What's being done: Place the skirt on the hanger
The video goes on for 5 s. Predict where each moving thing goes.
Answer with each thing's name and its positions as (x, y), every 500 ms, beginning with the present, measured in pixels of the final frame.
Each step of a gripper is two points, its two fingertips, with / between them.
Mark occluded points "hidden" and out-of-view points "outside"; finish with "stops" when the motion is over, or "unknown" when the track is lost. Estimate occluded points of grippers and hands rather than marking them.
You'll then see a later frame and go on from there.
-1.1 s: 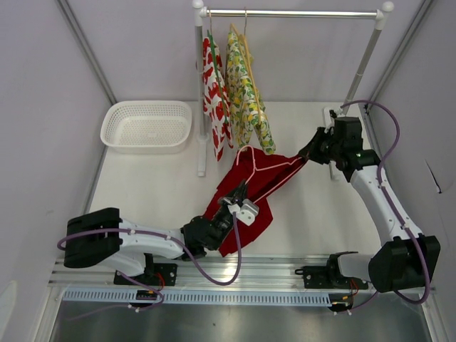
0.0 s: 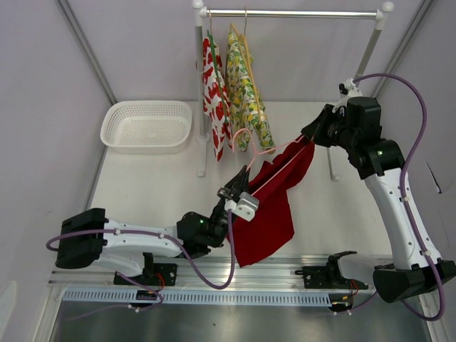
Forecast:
red skirt: (271, 201) (272, 200) (282, 181) (283, 170) (283, 164) (284, 163) (281, 173) (282, 172) (287, 160) (265, 176) (265, 184)
pink wire clip hanger: (263, 162) (264, 154) (265, 141) (269, 131) (275, 126) (282, 128) (288, 133) (291, 125) (289, 110) (276, 112) (275, 127)
robot's left gripper: (249, 166)/(249, 166) (250, 159)/(250, 159) (245, 146)/(245, 146) (244, 137)/(244, 137) (260, 130)/(260, 130) (269, 132)/(269, 132) (276, 152)/(276, 152) (274, 141)/(274, 141) (274, 105)/(274, 105) (262, 107)/(262, 107) (265, 121)/(265, 121)
robot's right gripper: (303, 130)/(303, 130) (304, 123)/(304, 123) (307, 112)/(307, 112) (302, 107)/(302, 107) (315, 99)/(315, 99) (313, 96)/(313, 96) (309, 108)/(309, 108) (311, 117)/(311, 117) (320, 102)/(321, 102) (311, 116)/(329, 116) (302, 100)/(322, 89)

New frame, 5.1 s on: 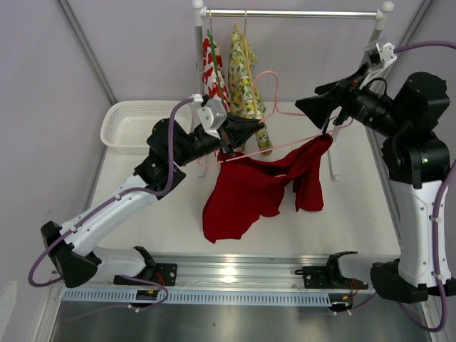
red skirt: (265, 185) (264, 193) (264, 197) (267, 200) (280, 196) (299, 190) (318, 183) (313, 145) (310, 128) stops
pink wire clip hanger: (274, 130) (278, 136) (281, 142) (295, 141) (312, 137) (329, 126) (346, 115) (344, 78) (340, 62) (340, 69) (342, 69)
robot's left gripper: (264, 123)/(264, 123) (267, 129)/(267, 129) (270, 132)/(270, 132) (268, 122)/(271, 130) (248, 94)/(258, 108) (234, 86)/(246, 96) (202, 92)/(215, 101) (196, 107)/(208, 117) (196, 108)/(209, 118) (197, 109)/(210, 120) (192, 121)/(206, 131)
robot's right gripper: (298, 101)/(316, 88) (273, 128)/(282, 109) (269, 119)/(269, 119) (274, 121)/(274, 121) (298, 123)/(298, 123) (325, 115)/(325, 115) (336, 81)/(336, 81) (343, 49)/(343, 49) (342, 30)/(342, 30) (334, 43)/(343, 45) (363, 66)/(391, 77)

